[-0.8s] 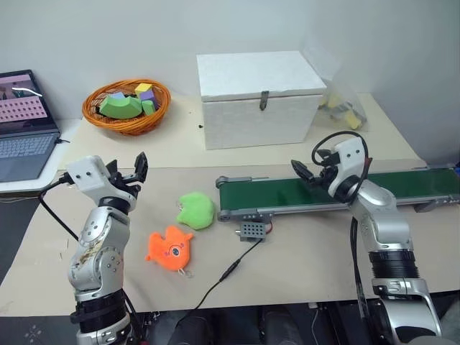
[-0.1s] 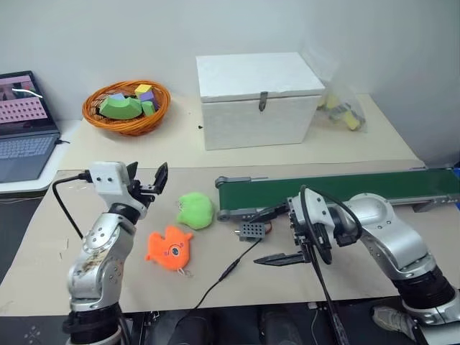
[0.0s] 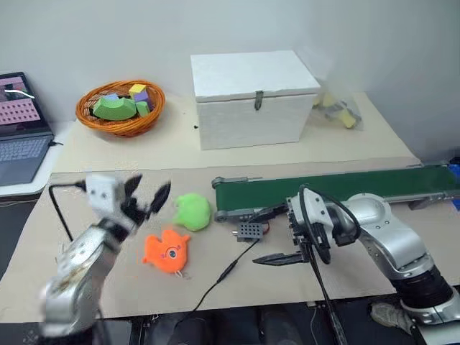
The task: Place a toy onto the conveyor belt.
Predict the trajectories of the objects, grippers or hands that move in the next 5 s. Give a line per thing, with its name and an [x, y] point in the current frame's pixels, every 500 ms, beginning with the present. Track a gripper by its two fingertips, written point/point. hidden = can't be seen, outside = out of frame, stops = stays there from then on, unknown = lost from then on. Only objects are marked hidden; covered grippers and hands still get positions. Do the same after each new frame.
orange plush toy: [171, 249] [171, 249] [171, 249] [171, 249] [173, 247] [170, 220] [188, 189] [220, 181] [252, 182] [288, 181] [323, 181]
left gripper: [170, 182]/[142, 174] [160, 247]/[141, 228] [174, 257]/[157, 237] [180, 258]/[165, 241] [177, 251]/[167, 243] [169, 222]/[163, 219] [188, 191]/[182, 188] [219, 183]/[214, 179] [229, 184]/[223, 176] [227, 186]/[221, 173] [225, 188]/[218, 169]
right gripper: [252, 261]/[247, 221] [252, 258]/[249, 221] [254, 255]/[251, 219] [254, 252]/[252, 216] [253, 249]/[253, 212] [251, 245]/[253, 209] [251, 243]/[254, 208] [270, 243]/[276, 212] [281, 242]/[290, 213] [281, 240]/[289, 211] [280, 237]/[289, 208]

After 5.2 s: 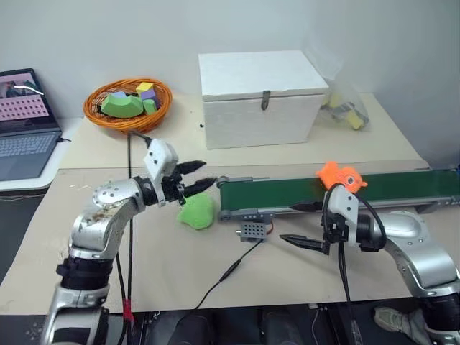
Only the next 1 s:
orange plush toy: [341, 179] [377, 180] [413, 177]
left gripper: [217, 178]/[206, 162] [121, 160]/[101, 167] [103, 174]/[81, 184]
right gripper: [279, 236]/[288, 207] [274, 234]/[281, 205] [293, 182]/[312, 162]

